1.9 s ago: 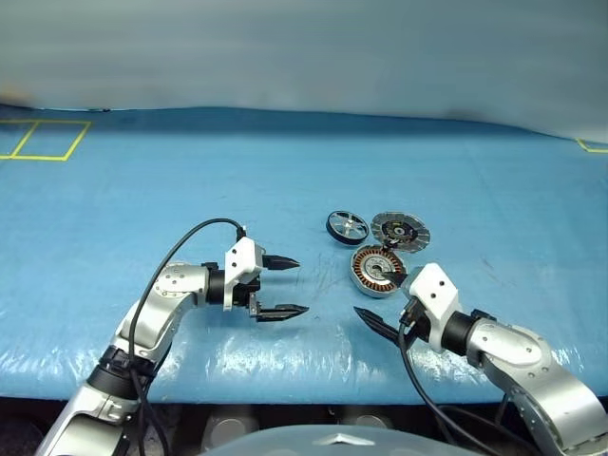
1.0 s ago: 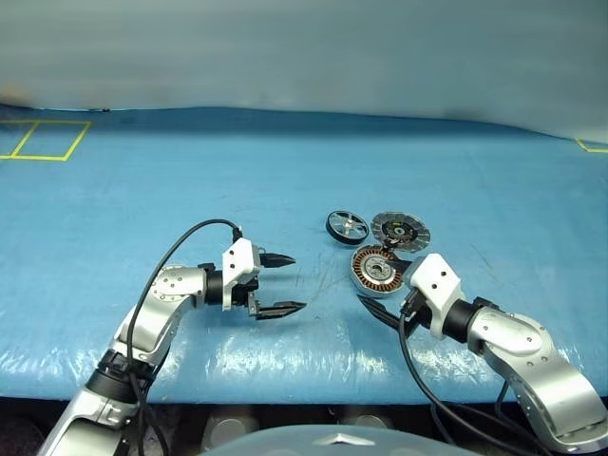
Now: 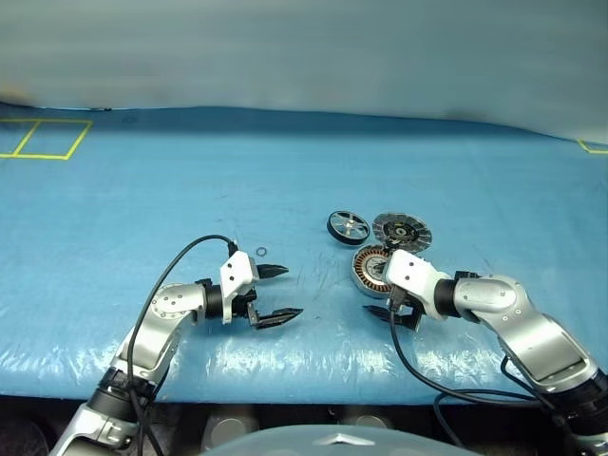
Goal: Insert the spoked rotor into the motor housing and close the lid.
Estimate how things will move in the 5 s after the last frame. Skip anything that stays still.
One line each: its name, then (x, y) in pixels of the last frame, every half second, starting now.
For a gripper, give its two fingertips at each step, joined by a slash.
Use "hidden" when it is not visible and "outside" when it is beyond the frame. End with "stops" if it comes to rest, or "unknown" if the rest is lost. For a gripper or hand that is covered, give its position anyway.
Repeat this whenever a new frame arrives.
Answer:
motor housing with copper coils: (377, 271) (358, 275) (338, 278) (327, 274) (321, 272) stops
round metal lid: (401, 232) (380, 233) (360, 235) (340, 231) (326, 229) stops
left gripper: (289, 270)/(303, 310) (288, 267)/(303, 307) (288, 264)/(303, 305) (285, 269)/(302, 309) (285, 268)/(302, 308) (283, 267)/(299, 306) (274, 253)/(293, 288) (262, 232)/(286, 263) (249, 239)/(275, 264) (250, 235)/(276, 257) (265, 246)/(273, 253)
right gripper: (376, 267)/(363, 307) (357, 271)/(351, 305) (338, 276)/(338, 304) (325, 272)/(326, 298) (319, 269)/(322, 304) (323, 249)/(319, 291) (357, 258)/(336, 286) (366, 261)/(340, 283) stops

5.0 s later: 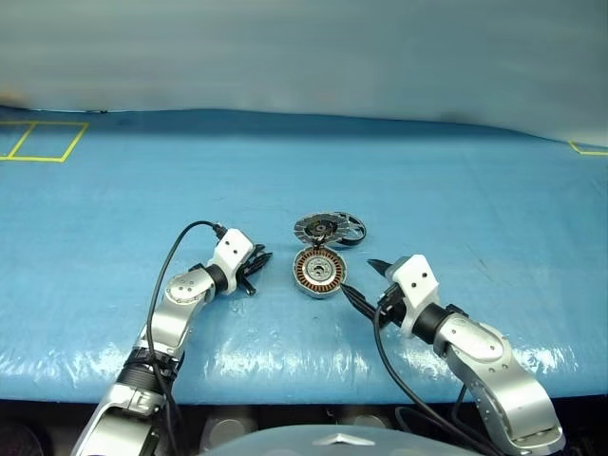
small ring washer: (260, 252) (266, 265) (306, 264) (324, 262) (325, 269) (325, 271) stops
left gripper: (265, 246)/(273, 253) (270, 258)/(277, 267) (309, 256)/(315, 270) (328, 255)/(332, 269) (329, 261)/(332, 276) (329, 265)/(331, 276) (326, 258)/(332, 279) (319, 243)/(331, 275) (295, 262)/(305, 296) (288, 268)/(300, 299) (287, 268)/(300, 299)
right gripper: (367, 260)/(341, 285) (365, 256)/(339, 279) (368, 263)/(342, 286) (372, 268)/(344, 290) (373, 267)/(346, 289) (370, 267)/(343, 290) (369, 266)/(342, 290) (369, 264)/(342, 287) (325, 261)/(318, 269) (320, 271)/(317, 276) (318, 272)/(316, 276)

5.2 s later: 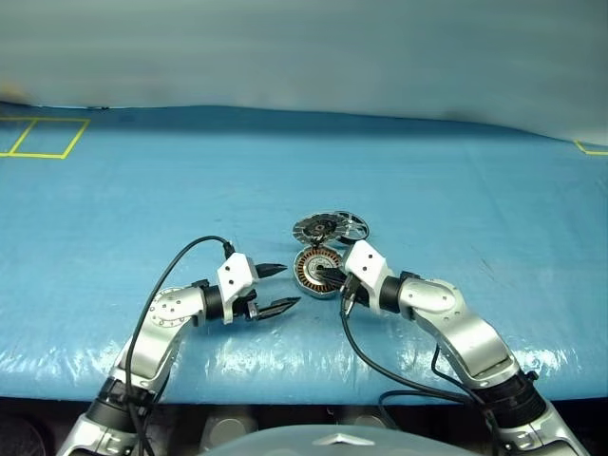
spoked rotor: (348, 228) (348, 228) (348, 228) (348, 228) (347, 229) (347, 229) (346, 230) (344, 232) (350, 238) (352, 247) (354, 271)
right gripper: (318, 271)/(316, 275) (319, 256)/(317, 260) (316, 261)/(313, 264) (316, 258)/(313, 261) (330, 246)/(329, 250) (343, 234)/(344, 240) (352, 223)/(354, 230) (344, 223)/(346, 233) (346, 236)/(345, 248) (348, 244)/(346, 258) (357, 266)/(353, 281)

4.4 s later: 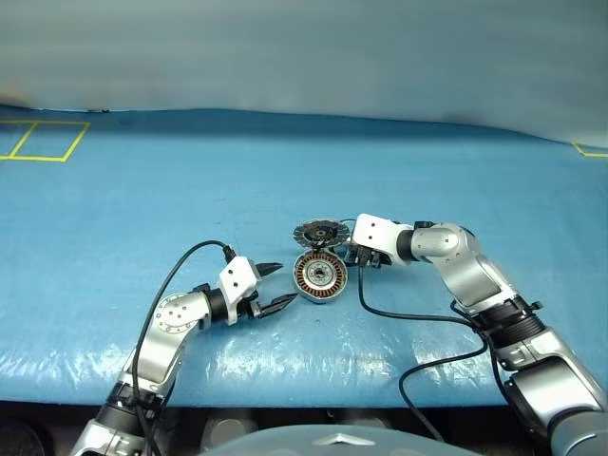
spoked rotor: (351, 242) (354, 266) (356, 291) (348, 301) (348, 304) (348, 304) (348, 304) (348, 304) (344, 296) (334, 277) (330, 272)
left gripper: (283, 265)/(298, 294) (287, 265)/(301, 295) (292, 265)/(304, 296) (293, 264)/(305, 295) (292, 265)/(304, 295) (291, 267)/(303, 296) (291, 268)/(302, 297) (290, 269)/(302, 298) (292, 269)/(304, 298) (298, 265)/(308, 298) (298, 263)/(309, 296)
right gripper: (346, 239)/(345, 254) (355, 262)/(352, 277) (364, 285)/(358, 300) (365, 288)/(355, 303) (365, 292)/(355, 308) (359, 293)/(347, 316) (361, 289)/(344, 320) (355, 294)/(343, 316) (350, 288)/(340, 303) (340, 271)/(331, 284) (336, 266)/(328, 279)

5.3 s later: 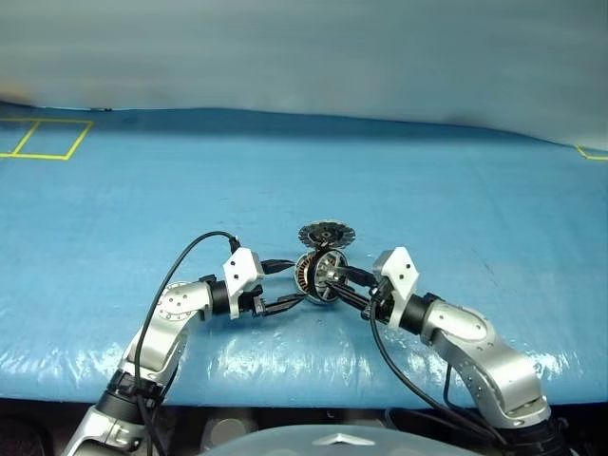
round metal lid: (327, 235) (325, 235) (325, 234) (325, 234) (325, 234) (325, 234) (325, 234) (325, 234) (329, 244) (329, 269) (325, 273)
left gripper: (295, 263)/(307, 295) (295, 267)/(308, 298) (286, 272)/(298, 302) (288, 269)/(301, 299) (288, 268)/(301, 299) (285, 258)/(299, 287) (271, 221)/(280, 234) (298, 206)/(302, 210) (335, 228)/(337, 232) (338, 275)/(336, 279) (325, 268)/(325, 272)
right gripper: (333, 270)/(326, 282) (336, 267)/(324, 288) (336, 261)/(321, 279) (317, 261)/(310, 270) (311, 263)/(307, 267) (316, 262)/(313, 266) (340, 268)/(337, 271) (355, 283)/(352, 286) (358, 294)/(355, 297) (372, 287)/(368, 291) (363, 269)/(351, 278)

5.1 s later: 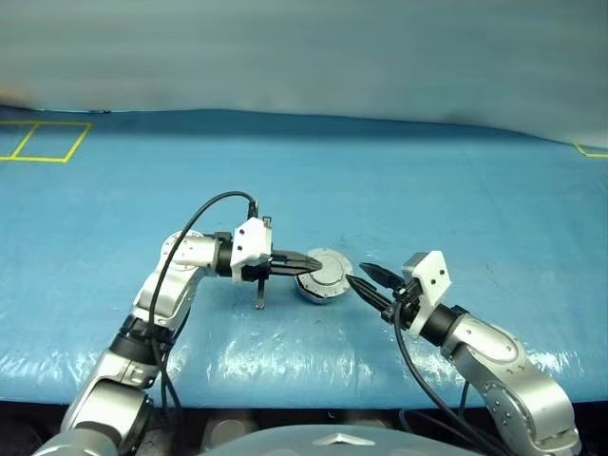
left gripper: (321, 263)/(322, 267) (288, 290)/(288, 294) (282, 292)/(283, 295) (287, 288)/(288, 291) (290, 288)/(290, 291) (291, 288)/(291, 292) (294, 288)/(295, 292) (298, 282)/(299, 286) (306, 274)/(307, 278) (310, 271)/(311, 275) (311, 272)/(312, 276)
right gripper: (359, 264)/(346, 276) (330, 256)/(306, 289) (329, 256)/(307, 290) (329, 258)/(309, 287) (332, 258)/(314, 284) (332, 258)/(313, 285) (335, 260)/(316, 286) (337, 262)/(318, 288) (339, 263)/(319, 289) (339, 263)/(312, 293) (344, 256)/(314, 281)

